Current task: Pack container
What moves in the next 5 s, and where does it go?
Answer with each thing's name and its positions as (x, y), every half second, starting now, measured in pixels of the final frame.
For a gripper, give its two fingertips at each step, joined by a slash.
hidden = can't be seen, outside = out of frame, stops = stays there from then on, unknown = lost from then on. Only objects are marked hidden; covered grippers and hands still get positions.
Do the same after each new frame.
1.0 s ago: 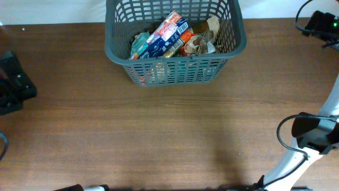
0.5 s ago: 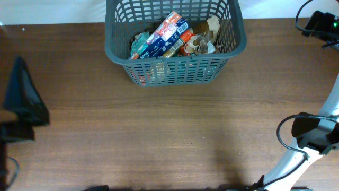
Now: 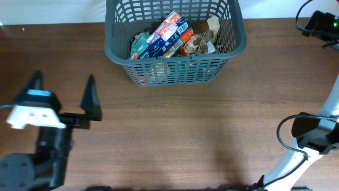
robot's left gripper: (44, 70)/(90, 74) (77, 102)/(111, 103) (75, 112)/(107, 110) (79, 115)/(109, 113) (85, 120)/(112, 116) stops
robot's right gripper: (306, 31)/(336, 43) (306, 31)/(335, 43) (306, 31)/(335, 43) (306, 31)/(335, 43) (306, 31)/(335, 43) (306, 31)/(335, 43) (306, 31)/(336, 43) (306, 31)/(335, 43) (307, 30)/(336, 43) (288, 27)/(327, 35) (280, 58)/(318, 65)

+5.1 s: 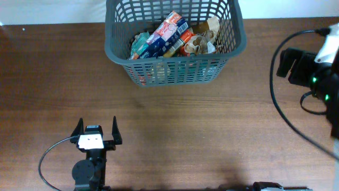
robot's right gripper: (284, 51)/(321, 59) (279, 69)/(314, 75) (259, 98)/(292, 98) (259, 105)/(292, 105) (254, 107)/(285, 107) (248, 109)/(277, 110) (244, 114)/(272, 114) stops

